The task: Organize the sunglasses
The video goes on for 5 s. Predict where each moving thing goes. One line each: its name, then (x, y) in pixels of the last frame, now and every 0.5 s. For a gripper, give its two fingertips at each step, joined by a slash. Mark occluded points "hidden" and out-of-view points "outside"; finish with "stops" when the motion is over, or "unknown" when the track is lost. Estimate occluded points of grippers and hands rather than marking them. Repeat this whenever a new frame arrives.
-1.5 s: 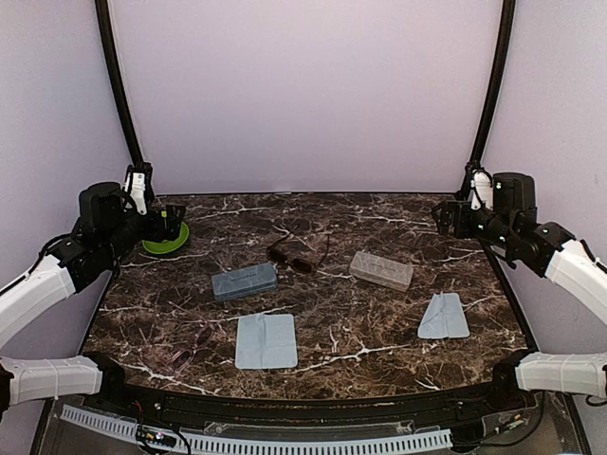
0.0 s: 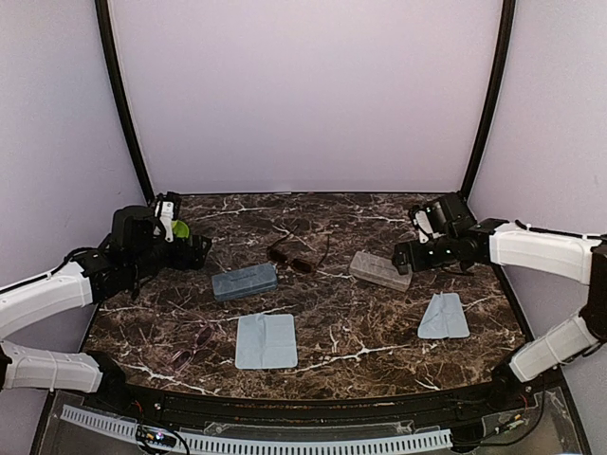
grey glasses case with mint lining: (381, 271) (381, 271) (381, 271) (381, 271) (381, 271) (366, 280) (336, 290) (320, 291) (308, 292) (302, 294) (302, 299)
robot's left gripper: (177, 237)/(211, 242) (182, 236)/(215, 240) (186, 236)/(219, 243) (185, 236)/(219, 243) (184, 235)/(218, 242) (187, 235)/(220, 242) (214, 246)/(243, 262) (254, 277)/(268, 305) (274, 281)/(279, 309) (282, 278)/(283, 308) (286, 283)/(284, 306)
robot's right gripper: (393, 260)/(426, 254) (374, 272)/(403, 259) (372, 276)/(395, 257) (375, 282)/(397, 261) (377, 285)/(398, 265) (365, 295)/(380, 278) (338, 308)/(351, 287) (322, 312)/(333, 292) (314, 311)/(322, 290) (310, 316)/(314, 294) (310, 320)/(313, 298)

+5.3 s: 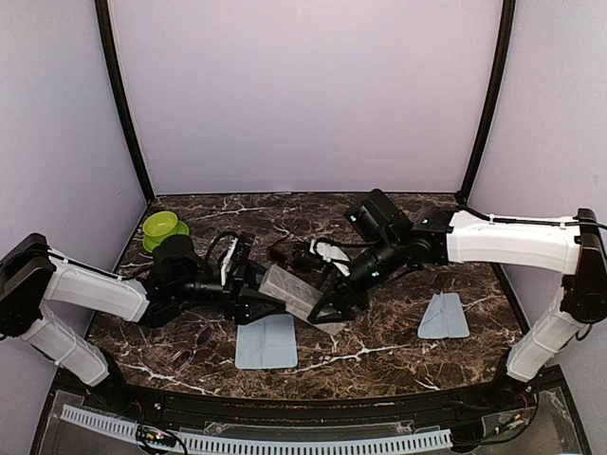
grey glasses case with mint lining: (302, 300) (302, 303) (301, 304) (300, 305) (298, 307) (299, 321) (301, 330) (300, 333) (301, 335) (304, 319) (305, 313)
robot's left gripper: (286, 284)/(283, 307) (286, 285)/(283, 308) (285, 287)/(283, 310) (284, 286)/(282, 310) (282, 289)/(279, 314) (279, 299)/(274, 333) (281, 313)/(274, 350) (280, 319)/(272, 356) (278, 319)/(273, 355) (280, 308)/(280, 341) (283, 305)/(283, 337)
robot's right gripper: (310, 320)/(313, 298) (302, 316)/(307, 288) (298, 315)/(303, 288) (297, 315)/(301, 293) (297, 314)/(299, 295) (305, 321)/(300, 304) (310, 328)/(302, 315) (314, 318)/(309, 304) (318, 299)/(321, 282) (324, 298)/(332, 276) (321, 310)/(326, 295)

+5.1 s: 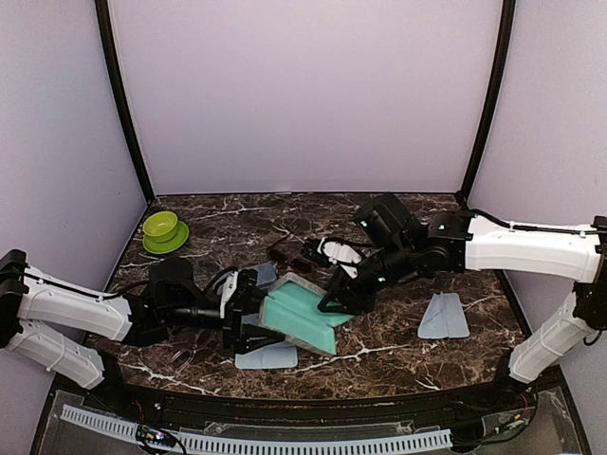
grey glasses case with mint lining: (305, 313) (306, 315) (309, 316) (322, 313) (347, 317) (348, 307) stops
robot's left gripper: (283, 306)/(283, 337) (284, 307)/(284, 338) (286, 309)/(286, 338) (281, 299)/(285, 339) (260, 267)/(282, 300) (244, 265)/(272, 293) (240, 266)/(270, 293) (240, 268)/(269, 295) (231, 273)/(262, 291) (210, 258)/(243, 268) (211, 259)/(243, 270)
robot's right gripper: (320, 309)/(325, 295) (319, 307)/(322, 298) (323, 305)/(324, 299) (335, 303)/(338, 297) (359, 304)/(362, 299) (358, 291)/(361, 286) (356, 294)/(362, 281) (341, 286)/(356, 263) (316, 311)/(333, 297) (280, 356)/(295, 347) (281, 360)/(294, 353)

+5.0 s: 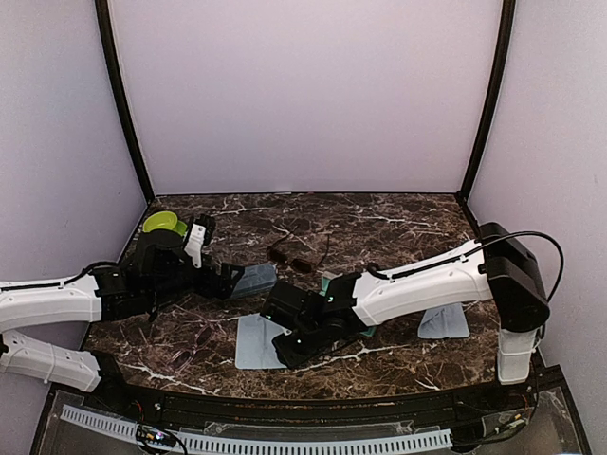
square light blue cleaning cloth: (267, 341) (267, 341) (267, 341) (267, 341) (276, 346) (295, 353) (314, 353) stops
robot's left gripper: (211, 259)/(243, 269) (212, 260)/(244, 271) (213, 263)/(244, 274) (213, 263)/(244, 274) (212, 266)/(243, 277) (225, 273)/(250, 289) (264, 303)/(279, 318) (301, 308)/(312, 319) (309, 317)/(319, 326) (311, 318)/(321, 326) (315, 320)/(323, 326)
robot's right gripper: (280, 360)/(294, 352) (285, 365)/(297, 358) (289, 366)/(298, 361) (293, 365)/(298, 362) (300, 362)/(300, 362) (332, 365)/(333, 365) (354, 350)/(354, 349) stops

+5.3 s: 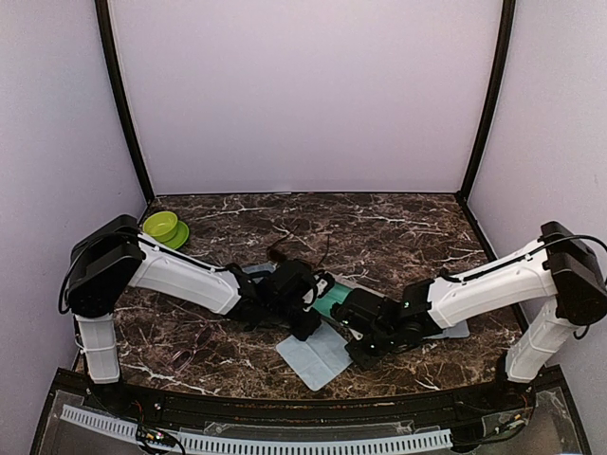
square light blue cleaning cloth: (317, 354) (309, 353) (299, 353) (293, 348) (289, 340) (289, 340) (288, 343) (286, 346) (284, 349) stops
robot's left gripper: (315, 323)/(319, 325) (300, 326)/(300, 326) (276, 329)/(277, 330) (272, 320)/(273, 321) (274, 312)/(275, 313) (274, 311)/(275, 311) (270, 318)/(271, 319) (269, 320)/(270, 320) (265, 326)/(266, 327) (259, 329)/(267, 333) (246, 323)/(263, 330)
robot's right gripper: (356, 352)/(356, 352) (346, 348)/(346, 348) (328, 340)/(328, 340) (321, 325)/(321, 325) (320, 321)/(321, 321) (320, 323)/(320, 323) (315, 330)/(315, 330) (308, 341)/(308, 340) (312, 347)/(313, 347) (311, 351)/(311, 350) (309, 358)/(309, 358)

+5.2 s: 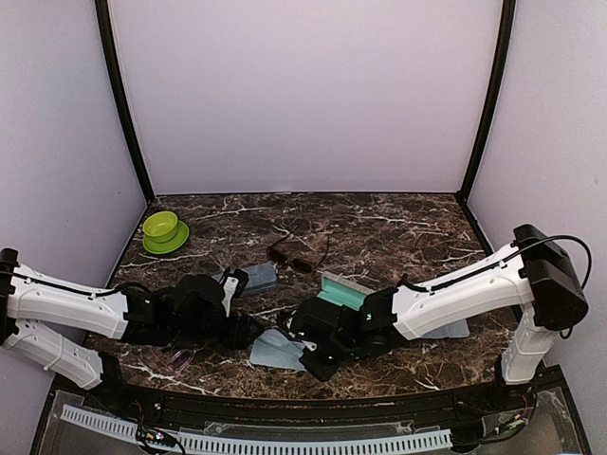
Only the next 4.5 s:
robot's left gripper: (245, 323)/(263, 329) (246, 325)/(265, 331) (250, 320)/(271, 325) (250, 321)/(271, 327) (248, 324)/(269, 330) (244, 323)/(265, 330) (243, 324)/(264, 331) (244, 321)/(262, 327) (249, 330)/(265, 336) (250, 335)/(264, 341)
robot's right gripper: (308, 360)/(308, 360) (307, 364)/(307, 364) (309, 368)/(309, 368) (305, 372)/(306, 370) (305, 372)/(306, 371) (305, 374)/(308, 370) (308, 374)/(318, 363) (315, 350)/(331, 340) (312, 348)/(326, 341) (310, 352)/(322, 347)

